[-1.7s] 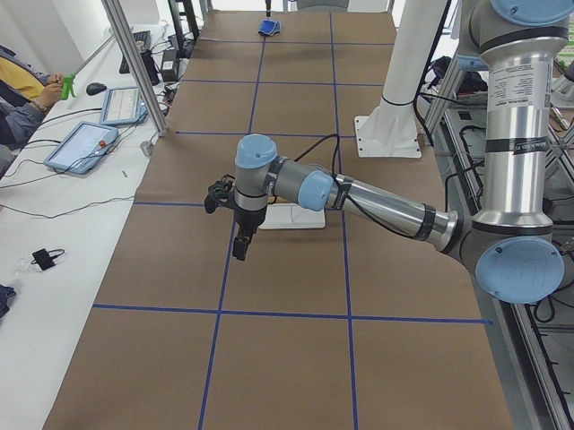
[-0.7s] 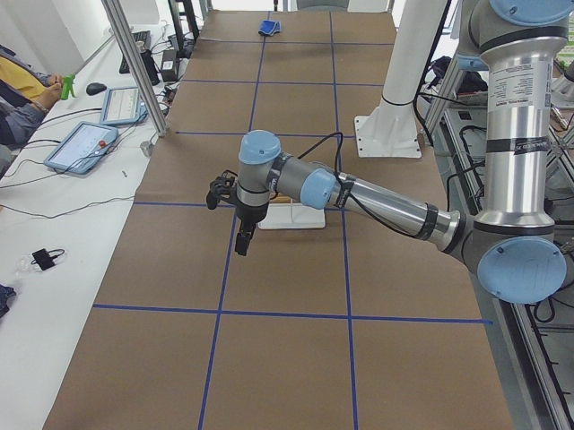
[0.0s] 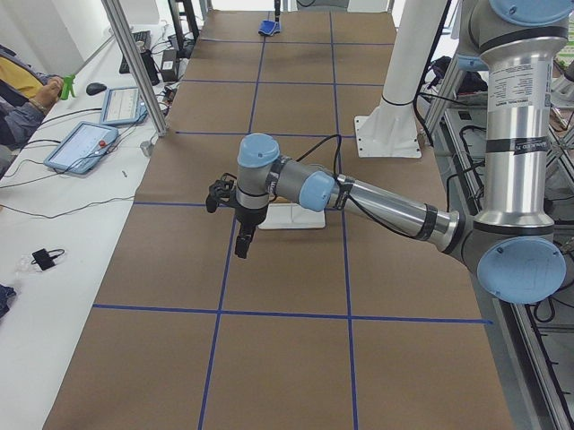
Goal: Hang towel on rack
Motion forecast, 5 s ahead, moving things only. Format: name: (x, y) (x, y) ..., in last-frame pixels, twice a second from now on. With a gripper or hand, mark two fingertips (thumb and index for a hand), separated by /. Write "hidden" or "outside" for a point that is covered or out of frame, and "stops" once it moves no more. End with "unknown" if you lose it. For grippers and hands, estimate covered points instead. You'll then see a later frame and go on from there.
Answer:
blue towel: (269, 28) (269, 28) (269, 28) (269, 28) (268, 27) (268, 27) (266, 24) (262, 19) (260, 24) (259, 29) (258, 34)
hand on the right: (61, 85)/(64, 81) (56, 89)/(60, 91) (54, 92)/(58, 98) (61, 92)/(66, 95) (63, 92)/(68, 95) (63, 92)/(68, 95) (63, 92)/(68, 95) (63, 92)/(68, 95) (103, 57)/(111, 52) (109, 52)/(117, 47) (108, 52)/(116, 49)
robot's left gripper: (242, 257)/(251, 231) (243, 261)/(251, 235) (243, 259)/(250, 234) (243, 258)/(250, 233) (244, 257)/(251, 231) (244, 256)/(251, 230) (246, 255)/(252, 229) (249, 245)/(253, 219) (254, 226)/(255, 202) (249, 192)/(247, 169) (251, 152)/(246, 129)
robot's right gripper: (278, 22)/(277, 14) (284, 28)/(277, 19) (280, 26)/(272, 20) (279, 26)/(270, 20) (278, 27)/(270, 23) (274, 26)/(273, 25) (264, 16)/(264, 16) (260, 2)/(259, 2) (263, 0)/(263, 0) (266, 9)/(266, 9) (268, 15)/(268, 15)

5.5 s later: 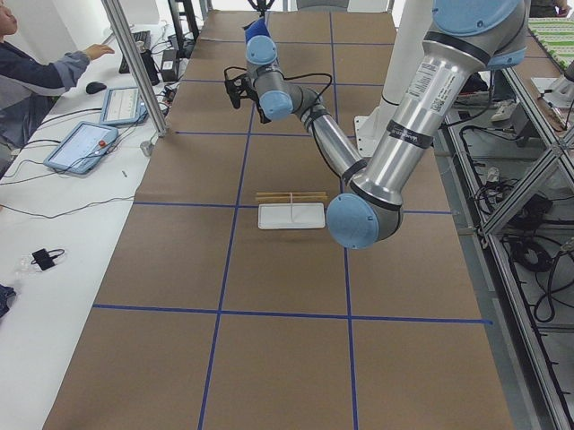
blue towel: (257, 39) (252, 47) (247, 54) (243, 61) (241, 58) (241, 56) (241, 54) (240, 53) stops
hand on the right: (107, 53)/(115, 50) (103, 66)/(112, 62) (100, 79)/(109, 75) (96, 90)/(105, 86) (92, 90)/(99, 84) (76, 84)/(81, 79) (58, 77)/(62, 73) (53, 76)/(57, 73) stops
hand on the left: outside outside outside (60, 86)/(66, 86) (59, 84)/(66, 84) (58, 79)/(64, 77) (58, 74)/(62, 70) stops
robot's left gripper: (263, 121)/(254, 99) (274, 101)/(261, 82) (277, 88)/(259, 73) (272, 84)/(252, 71) (266, 81)/(246, 71) (260, 80)/(239, 73) (260, 81)/(240, 74) (265, 81)/(244, 74) (268, 80)/(247, 74) (265, 78)/(248, 74) (256, 79)/(255, 79)
robot's right gripper: (262, 23)/(263, 23) (254, 25)/(255, 25) (249, 31)/(249, 31) (243, 33)/(244, 34) (241, 31)/(242, 31) (241, 29)/(241, 30) (240, 28)/(240, 28) (240, 26)/(241, 27) stops

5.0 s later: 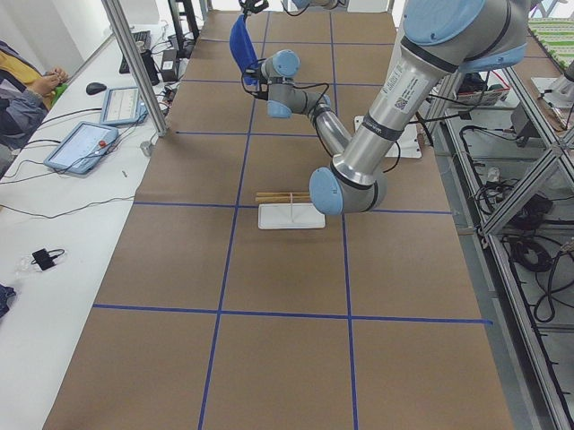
blue towel: (242, 49) (248, 76) (252, 110) (248, 128) (247, 146) (259, 158) (271, 171) (279, 181) (281, 186) (282, 191) (282, 196)
robot's left gripper: (256, 79)/(255, 79) (255, 81)/(254, 81) (252, 89)/(252, 89) (242, 111)/(242, 111) (246, 126)/(246, 126) (258, 135)/(258, 135) (268, 156)/(268, 156) (276, 169)/(276, 169) (276, 182)/(276, 182) (275, 197)/(275, 196) (275, 206)/(275, 206)
robot's right gripper: (241, 22)/(242, 23) (236, 20)/(249, 26) (234, 18)/(255, 30) (236, 21)/(257, 33) (245, 28)/(263, 39) (247, 32)/(263, 42) (246, 33)/(262, 44) (244, 31)/(260, 43) stops

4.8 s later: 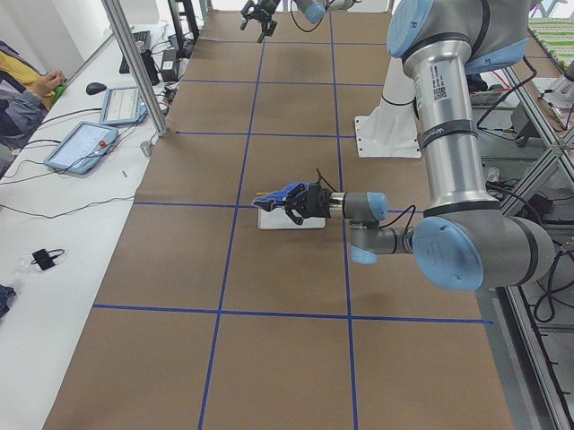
robot's left gripper: (275, 203)/(275, 203) (275, 210)/(275, 209) (274, 219)/(275, 208) (276, 227)/(279, 200) (256, 225)/(259, 199) (206, 220)/(208, 195) (177, 237)/(188, 216) (187, 263)/(200, 238) (195, 287)/(211, 260) (209, 292)/(223, 264) (211, 289)/(225, 260)
robot's right gripper: (242, 32)/(257, 44) (242, 32)/(257, 44) (242, 32)/(257, 44) (241, 31)/(257, 43) (242, 32)/(256, 41) (237, 28)/(248, 31) (237, 22)/(244, 20) (249, 17)/(249, 10) (269, 14)/(265, 6) stops

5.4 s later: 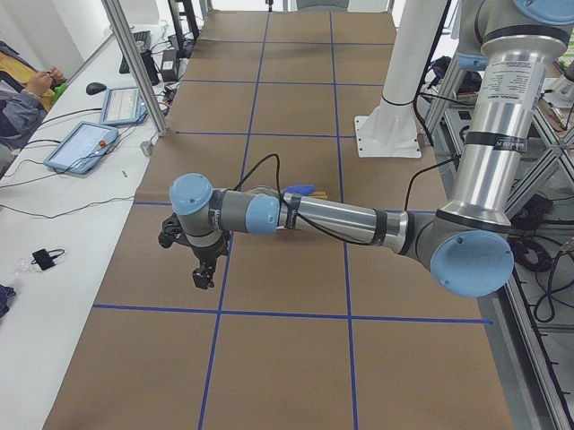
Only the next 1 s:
robot's left gripper: (211, 285)/(225, 256) (213, 280)/(227, 251) (214, 266)/(226, 238)

